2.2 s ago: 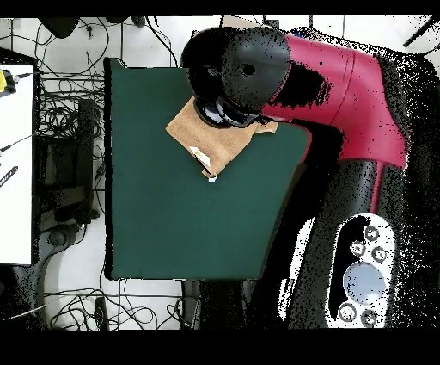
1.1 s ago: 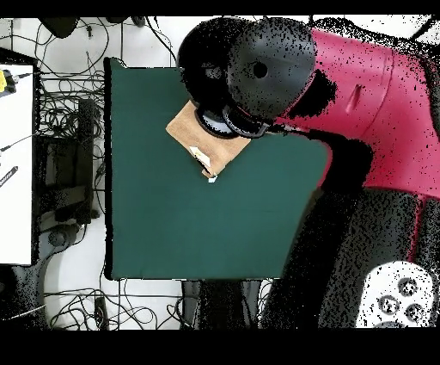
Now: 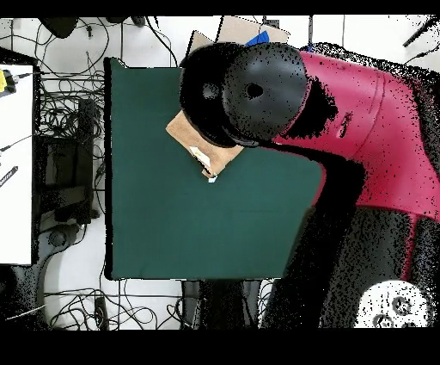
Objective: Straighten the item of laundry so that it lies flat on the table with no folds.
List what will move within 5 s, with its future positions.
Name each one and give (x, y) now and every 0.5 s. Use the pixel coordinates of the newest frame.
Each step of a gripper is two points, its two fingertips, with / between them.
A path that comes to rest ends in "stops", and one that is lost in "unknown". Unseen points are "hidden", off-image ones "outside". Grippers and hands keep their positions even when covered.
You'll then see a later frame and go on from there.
gripper: (251, 96)/(270, 107) (247, 103)/(266, 113) (252, 91)/(269, 101) (257, 91)/(273, 100) (256, 95)/(272, 103) (250, 97)/(266, 105) (229, 101)/(244, 107) (194, 94)/(209, 99) (188, 87)/(203, 91) (192, 78)/(208, 84) (203, 65)/(220, 71)

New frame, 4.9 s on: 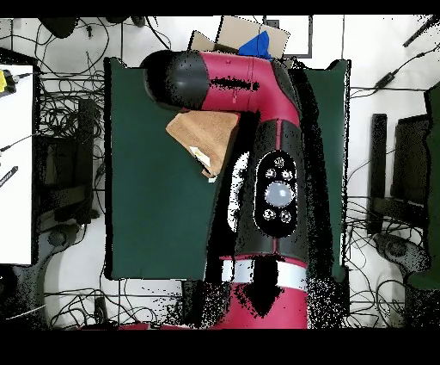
gripper: (199, 68)/(215, 74) (214, 60)/(231, 67) (228, 62)/(244, 70) (230, 66)/(246, 73) (234, 66)/(250, 74) (242, 74)/(257, 83) (236, 88)/(249, 97) (230, 92)/(243, 101) (218, 94)/(230, 104) (210, 98)/(222, 107) (208, 106)/(220, 115)

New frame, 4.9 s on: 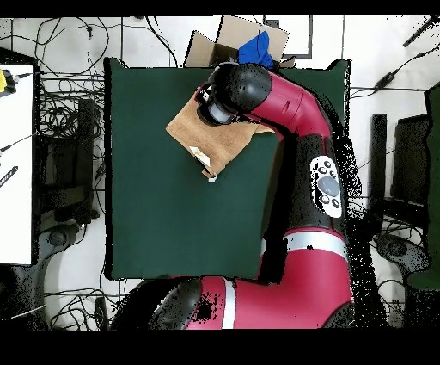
gripper: (209, 104)/(221, 113) (212, 114)/(224, 123) (227, 114)/(239, 124) (234, 115)/(246, 125) (234, 116)/(245, 126) (233, 117)/(244, 126) (231, 115)/(241, 125) (224, 117)/(234, 126) (219, 127)/(229, 136) (215, 140)/(225, 149) (213, 155)/(224, 163)

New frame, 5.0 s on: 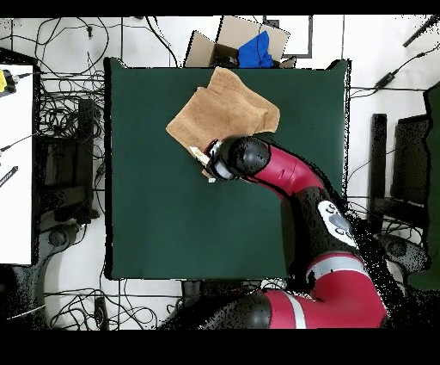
gripper: (213, 153)/(223, 161) (218, 163)/(228, 171) (215, 165)/(225, 173) (211, 166)/(221, 173) (211, 165)/(214, 168) (211, 165)/(211, 165) (211, 163)/(211, 163) (213, 157)/(213, 157) (216, 152)/(216, 152) stops

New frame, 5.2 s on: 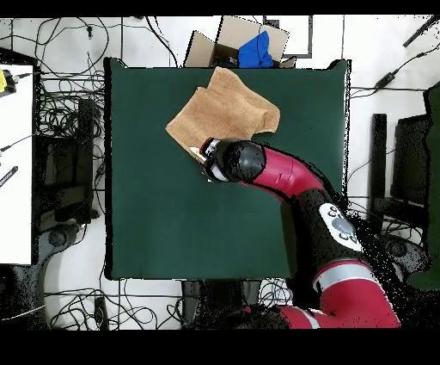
gripper: (215, 153)/(215, 153) (209, 152)/(219, 159) (208, 153)/(219, 161) (213, 154)/(223, 162) (221, 164)/(231, 171) (224, 167)/(234, 175) (227, 166)/(232, 169) (229, 167)/(229, 167) (229, 166)/(229, 166) (225, 167)/(225, 167) (223, 168)/(223, 168)

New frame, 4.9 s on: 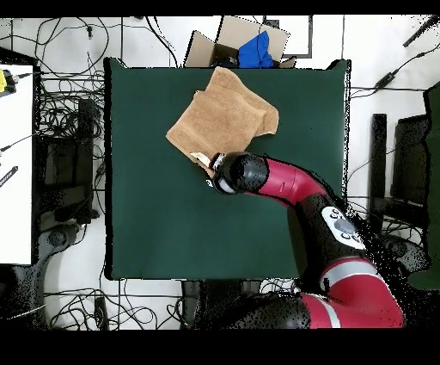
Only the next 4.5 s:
tan towel: (221, 125) (220, 131) (219, 138) (218, 144) (215, 153) (211, 164) (210, 168) stops
gripper: (223, 167)/(223, 167) (221, 174)/(221, 174) (222, 181)/(222, 181) (217, 187)/(217, 187) (208, 195)/(208, 195) (201, 206)/(201, 206) (199, 209)/(199, 209) (198, 212)/(198, 212) (196, 211)/(201, 214) (194, 210)/(205, 217)

